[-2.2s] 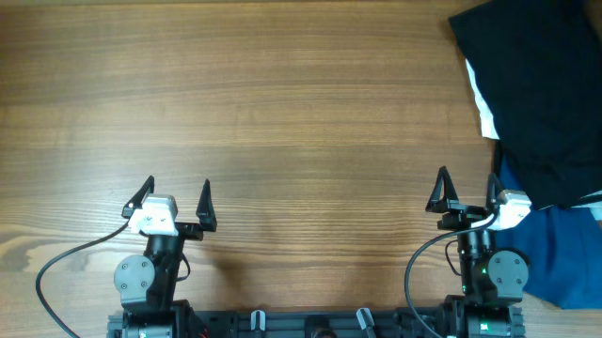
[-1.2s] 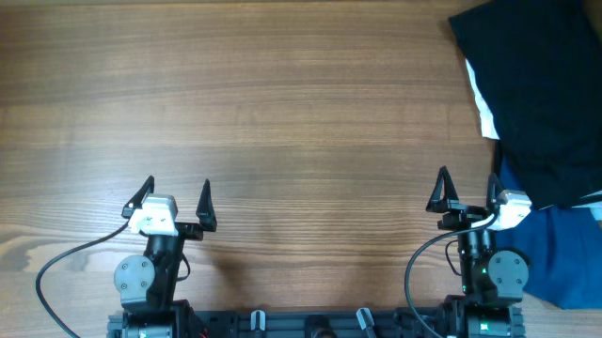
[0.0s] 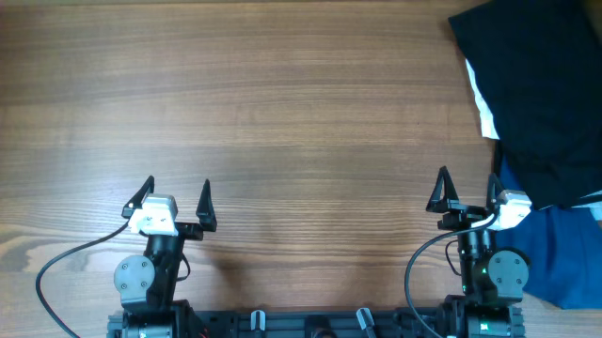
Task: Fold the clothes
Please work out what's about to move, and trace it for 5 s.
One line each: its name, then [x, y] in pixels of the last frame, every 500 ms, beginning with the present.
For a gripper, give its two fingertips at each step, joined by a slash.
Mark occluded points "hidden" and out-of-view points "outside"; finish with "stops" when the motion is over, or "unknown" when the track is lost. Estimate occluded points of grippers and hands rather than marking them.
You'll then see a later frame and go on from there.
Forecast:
robot's left gripper: [154, 177]/[205, 181] [154, 177]/[205, 181] [154, 177]/[205, 181] [154, 177]/[205, 181] [154, 177]/[205, 181] [154, 177]/[205, 181] [154, 177]/[205, 181] [160, 174]/[210, 180] [159, 146]/[209, 154] [172, 129]/[214, 121] [180, 134]/[220, 124]
robot's right gripper: [445, 167]/[489, 174] [445, 167]/[489, 174] [445, 167]/[489, 174] [445, 167]/[489, 174] [445, 167]/[489, 174] [445, 167]/[489, 174] [445, 167]/[489, 174] [448, 162]/[493, 162] [434, 100]/[486, 90] [416, 49]/[462, 40] [465, 56]/[510, 66]

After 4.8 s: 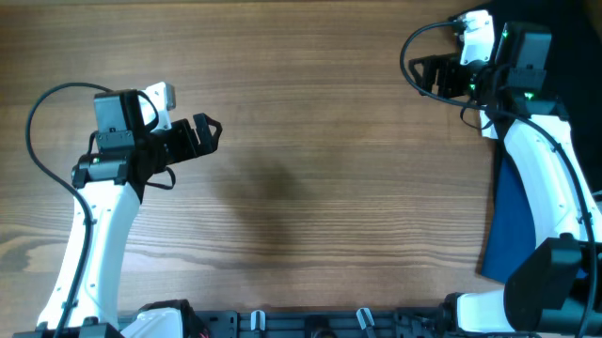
black shorts: [540, 96] [540, 96] [540, 96] [539, 95] [480, 84] [418, 95] [356, 105] [331, 109] [331, 109] [297, 117] [239, 131]
robot's left gripper: [179, 137]/[219, 127] [189, 131]/[228, 124] [198, 129]/[237, 123] [197, 126]/[237, 121] [186, 121]/[219, 114] [128, 140]/[157, 119] [171, 155]/[204, 139] [220, 191]/[250, 181] [232, 179]/[232, 179] [223, 172]/[224, 172] [191, 100]/[192, 100]
robot's right gripper: [413, 63]/[456, 58] [533, 86]/[565, 117] [532, 129]/[557, 159] [546, 135]/[546, 135] [418, 55]/[418, 55] [244, 110]/[247, 109] [336, 49]/[380, 53] [341, 75]/[383, 77] [372, 142]/[409, 146] [370, 194]/[377, 196] [455, 83]/[456, 83]

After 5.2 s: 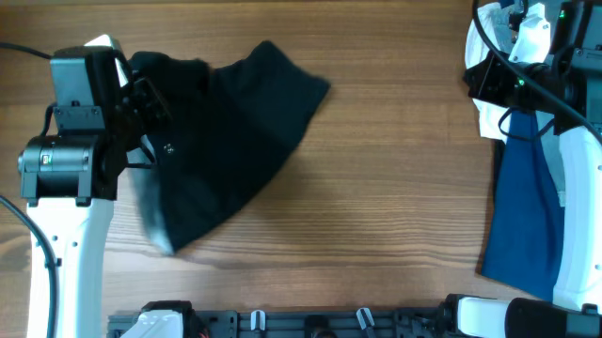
black shorts: [216, 136] [306, 114] [349, 110] [291, 133] [271, 130] [271, 130] [271, 130] [271, 130] [270, 130] [263, 117] [270, 89]
robot's left gripper: [150, 96]/[154, 95] [274, 3]/[274, 3] [257, 39]/[257, 39] [141, 128]/[170, 116] [126, 133]/[169, 109] [181, 146]/[201, 138] [248, 228]/[271, 220] [249, 231]/[258, 225] [253, 228]/[253, 228] [250, 225]/[250, 225] [179, 60]/[179, 60]
robot's right gripper: [465, 76]/[465, 76] [442, 74]/[442, 74] [439, 72]/[442, 73] [410, 80]/[419, 82] [415, 84]/[439, 87] [412, 80]/[437, 83] [406, 85]/[433, 88] [406, 84]/[433, 88] [392, 109]/[417, 115] [407, 122]/[408, 122] [470, 15]/[470, 15]

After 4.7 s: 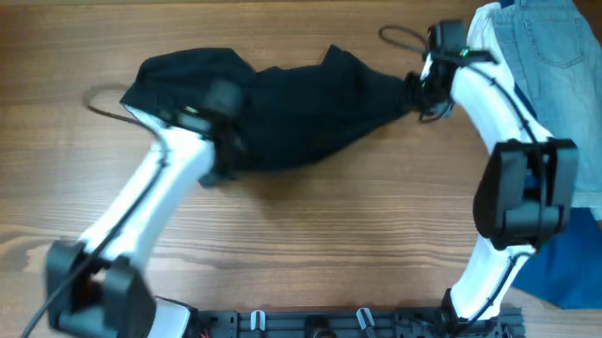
black shorts: [259, 109] [277, 75] [300, 53] [309, 50] [310, 115] [303, 148] [284, 130] [280, 127] [280, 127] [280, 127] [293, 124]
robot's left gripper: [226, 175]/[227, 175] [146, 58]/[147, 58] outside outside [108, 47]/[108, 47] [173, 63]/[174, 63] [166, 21]/[202, 8] [142, 69]/[191, 56] [149, 94]/[198, 82] stops
robot's right gripper: [412, 103]/[412, 103] [512, 10]/[513, 10] outside outside outside [470, 13]/[470, 13] [376, 9]/[404, 12] [386, 52]/[428, 63] [364, 137]/[390, 138] [381, 154]/[381, 154] [406, 121]/[429, 125]

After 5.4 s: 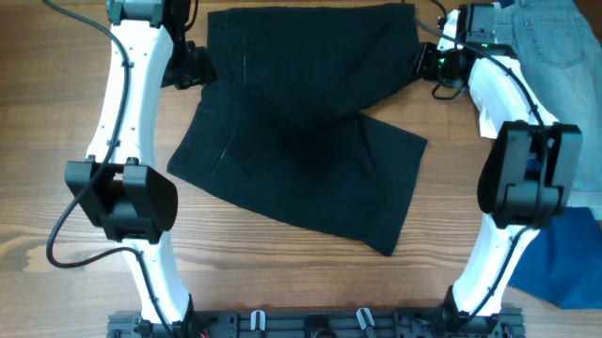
black shorts: [303, 122] [303, 123] [305, 124] [306, 125] [306, 125] [306, 125] [306, 125] [300, 138] [298, 142] stops
robot's left gripper: [151, 96]/[200, 83] [151, 96]/[200, 84] [151, 96]/[200, 84] [161, 85]/[209, 73] [160, 96]/[199, 86] [142, 150]/[182, 126] [167, 184]/[180, 161] [175, 192]/[175, 192] [162, 230]/[175, 203] [148, 224]/[176, 183] [170, 234]/[179, 201]
robot's right gripper: [408, 64]/[427, 71] [408, 87]/[408, 87] [388, 44]/[416, 53] [400, 88]/[425, 96] [342, 103]/[344, 103] [370, 115]/[403, 126] [377, 123]/[409, 140] [380, 125]/[414, 139] [379, 101]/[413, 114] [403, 139]/[451, 160] [372, 210]/[406, 223]

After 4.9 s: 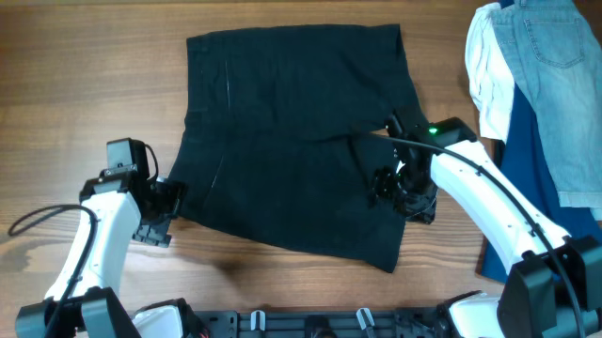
black shorts: [297, 143] [297, 143] [298, 141] [299, 140] [293, 141] [285, 139] [287, 125] [284, 116] [281, 115] [278, 115] [276, 115]
robot's left gripper: [169, 233]/[182, 198] [164, 233]/[174, 198] [178, 229]/[202, 206] [181, 197]/[181, 197] [178, 195]/[178, 195] [170, 211]/[170, 211] [172, 146]/[173, 146] [150, 120]/[164, 100] [167, 144]/[204, 123] [132, 164]/[166, 139] [156, 146]/[188, 131]
robot's right gripper: [374, 206]/[409, 218] [353, 246]/[386, 257] [353, 256]/[388, 268] [367, 264]/[375, 267] [402, 191]/[403, 191] [409, 137]/[409, 137] [369, 65]/[369, 65] [349, 59]/[366, 60] [338, 94]/[368, 89] [357, 101]/[360, 100] [357, 101]/[360, 101]

